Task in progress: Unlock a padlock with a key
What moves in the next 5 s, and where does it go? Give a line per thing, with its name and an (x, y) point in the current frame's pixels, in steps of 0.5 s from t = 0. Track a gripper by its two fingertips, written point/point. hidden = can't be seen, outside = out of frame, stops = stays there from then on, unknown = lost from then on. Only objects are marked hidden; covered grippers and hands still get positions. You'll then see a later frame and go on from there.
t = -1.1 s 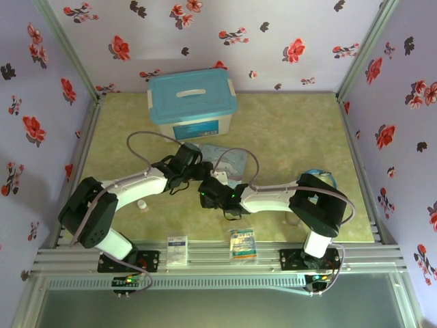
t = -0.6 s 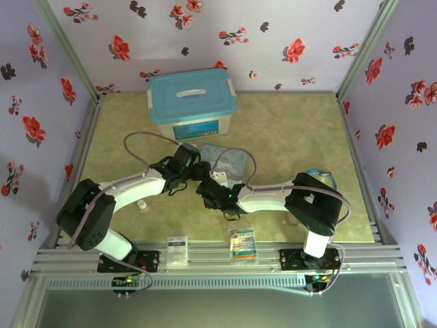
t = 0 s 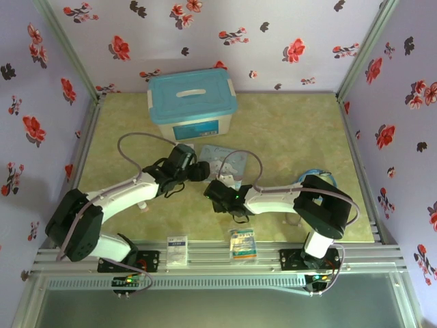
small cartoon tin box: (223, 165) (222, 165) (226, 163) (228, 161) (229, 158) (228, 155) (229, 154) (229, 153) (229, 152) (231, 153) (233, 154)
brass padlock with key: hidden hidden hidden hidden (232, 175) (232, 173) (232, 171) (234, 170) (238, 166) (241, 167) (239, 170)
robot's left gripper: (191, 165)/(206, 165) (188, 167)/(204, 166) (193, 162)/(210, 162) (203, 159)/(215, 159) (204, 158)/(215, 157) (205, 156)/(214, 156) (205, 155)/(214, 155) (205, 155)/(213, 155) (205, 155)/(213, 156) (200, 158)/(210, 158) (207, 156)/(221, 155)
robot's right gripper: (217, 200)/(228, 197) (221, 198)/(228, 197) (230, 195)/(236, 195) (231, 194)/(237, 195) (227, 186)/(231, 189) (226, 182)/(229, 185) (226, 180)/(229, 183) (229, 175)/(231, 179) (239, 168)/(241, 172) (240, 170)/(241, 173) (234, 172)/(235, 176)

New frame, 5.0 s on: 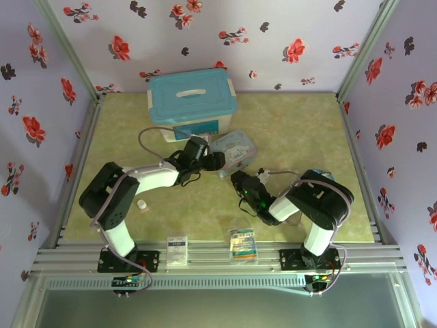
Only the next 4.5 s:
brass padlock with key: (239, 170) (248, 178) (256, 187) (265, 195) (272, 195) (277, 191) stops
robot's left gripper: (207, 155)/(221, 154) (204, 149)/(211, 148) (194, 149)/(207, 148) (187, 150)/(199, 149) (187, 154)/(198, 152) (186, 155)/(199, 154) (160, 149)/(184, 147) (116, 151)/(142, 148) (113, 157)/(137, 153) (116, 152)/(140, 149)
robot's right gripper: (234, 172)/(235, 176) (246, 183)/(249, 187) (253, 188)/(258, 190) (258, 191)/(263, 193) (266, 192)/(271, 194) (272, 192)/(281, 193) (270, 176)/(288, 176) (304, 155)/(327, 160) (300, 152)/(322, 158) (297, 148)/(319, 154)

